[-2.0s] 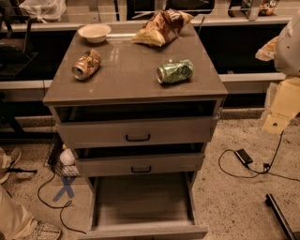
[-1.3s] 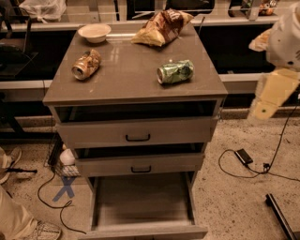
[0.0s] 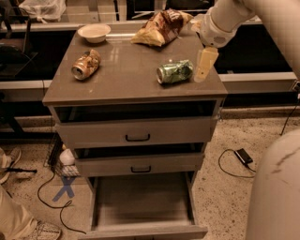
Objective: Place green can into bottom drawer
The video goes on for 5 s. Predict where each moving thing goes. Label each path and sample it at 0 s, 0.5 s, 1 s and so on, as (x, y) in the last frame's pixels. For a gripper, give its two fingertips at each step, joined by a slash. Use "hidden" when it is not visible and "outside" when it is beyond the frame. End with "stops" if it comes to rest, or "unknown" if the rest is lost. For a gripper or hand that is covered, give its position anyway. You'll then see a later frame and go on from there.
green can: (175, 72) (175, 72) (175, 72) (175, 72) (176, 72) (196, 79) (219, 90) (218, 106) (216, 108) (199, 138) (173, 172)
robot gripper: (199, 81)/(192, 29) (187, 84)/(179, 35) (180, 85)/(173, 43) (175, 84)/(170, 54) (171, 84)/(167, 64) (189, 90)/(186, 69) (211, 102)/(206, 78) (209, 118)/(205, 94) (208, 119)/(203, 95) (190, 146)/(189, 125) (164, 176)/(166, 158)

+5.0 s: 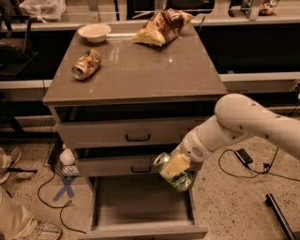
green can: (173, 172) (171, 176) (163, 188) (159, 190) (155, 192) (156, 190) (157, 188) (159, 192) (161, 197) (160, 202) (157, 207)
robot gripper: (164, 176)/(166, 158) (161, 180)/(163, 163) (153, 192)/(156, 176) (150, 194)/(152, 179) (147, 195)/(149, 181) (148, 194)/(150, 181) (150, 193)/(151, 181) (152, 196)/(154, 185) (154, 200)/(155, 190) (154, 204)/(155, 194) (150, 208)/(152, 198)

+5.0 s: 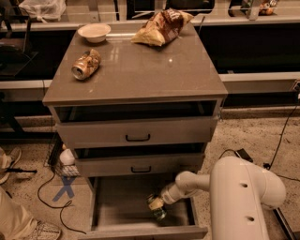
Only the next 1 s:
green can: (157, 207) (154, 204) (143, 197)
robot gripper: (150, 208)/(152, 198) (150, 208)/(155, 196) (148, 211)/(164, 192)

